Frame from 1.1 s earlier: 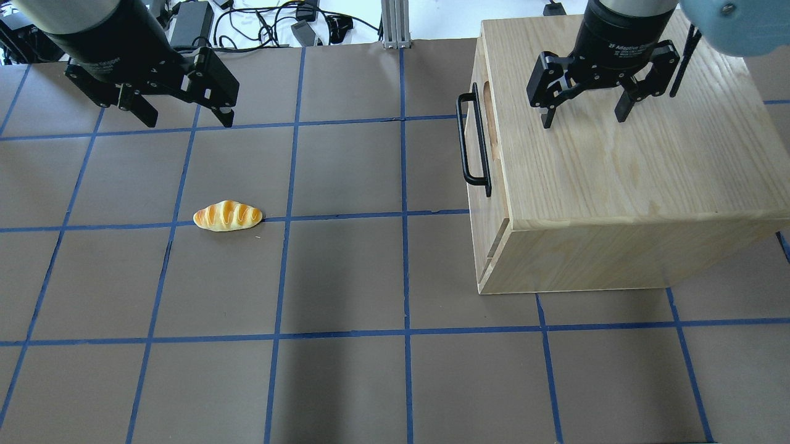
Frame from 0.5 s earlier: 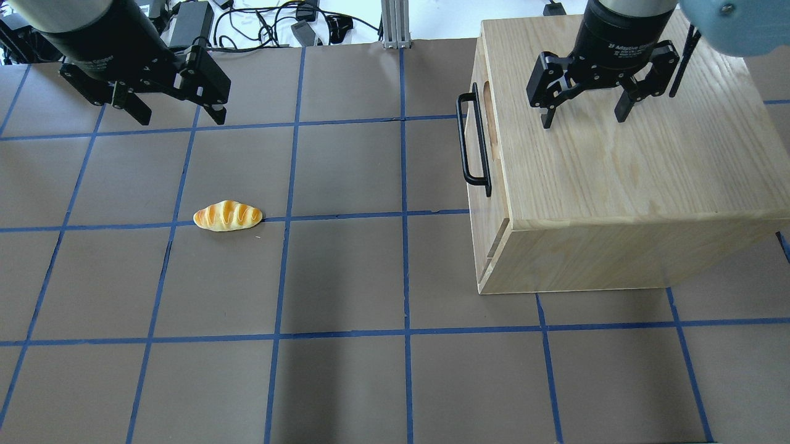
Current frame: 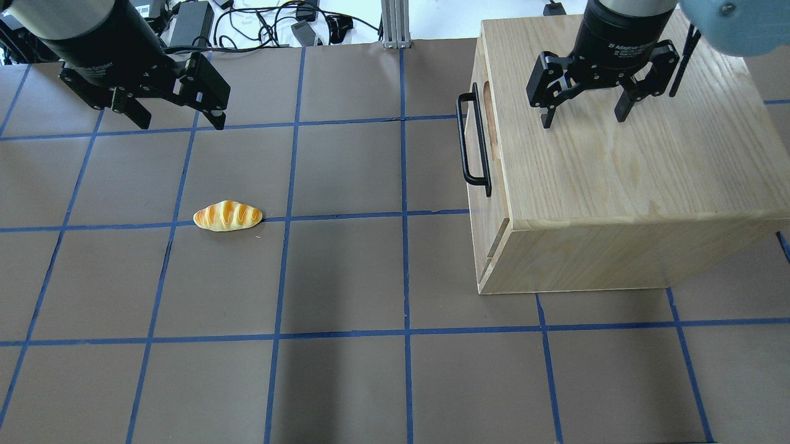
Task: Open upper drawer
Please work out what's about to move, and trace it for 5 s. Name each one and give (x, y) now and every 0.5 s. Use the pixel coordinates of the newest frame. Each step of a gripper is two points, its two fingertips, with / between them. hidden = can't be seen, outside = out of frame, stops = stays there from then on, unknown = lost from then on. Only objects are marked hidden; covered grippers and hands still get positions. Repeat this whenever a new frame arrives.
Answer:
wooden upper drawer with black handle: (585, 143) (585, 143) (585, 143) (585, 143) (585, 143) (585, 143) (585, 143) (585, 143) (585, 143) (583, 143) (566, 144)
robot's left gripper: (151, 123)/(220, 124) (159, 122)/(226, 122) (157, 110)/(224, 109) (164, 106)/(230, 105) (240, 93)/(295, 76) (352, 108)/(403, 89) (412, 130)/(462, 108) (419, 153)/(468, 131) (419, 157)/(468, 136) (415, 159)/(464, 140) (402, 166)/(452, 151)

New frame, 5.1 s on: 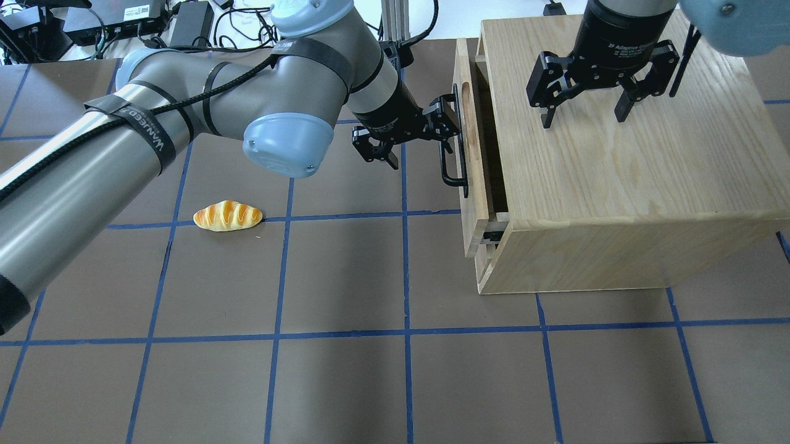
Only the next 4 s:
wooden upper drawer with black handle: (562, 144) (547, 144) (522, 145) (494, 146) (475, 147) (460, 147) (450, 148) stops
robot's left gripper: (398, 164)/(448, 150) (382, 156)/(431, 141) (359, 152)/(407, 136) (333, 159)/(381, 148) (313, 154)/(362, 143) (297, 153)/(346, 141) (284, 151)/(333, 139) (247, 149)/(299, 140) (164, 137)/(231, 139)

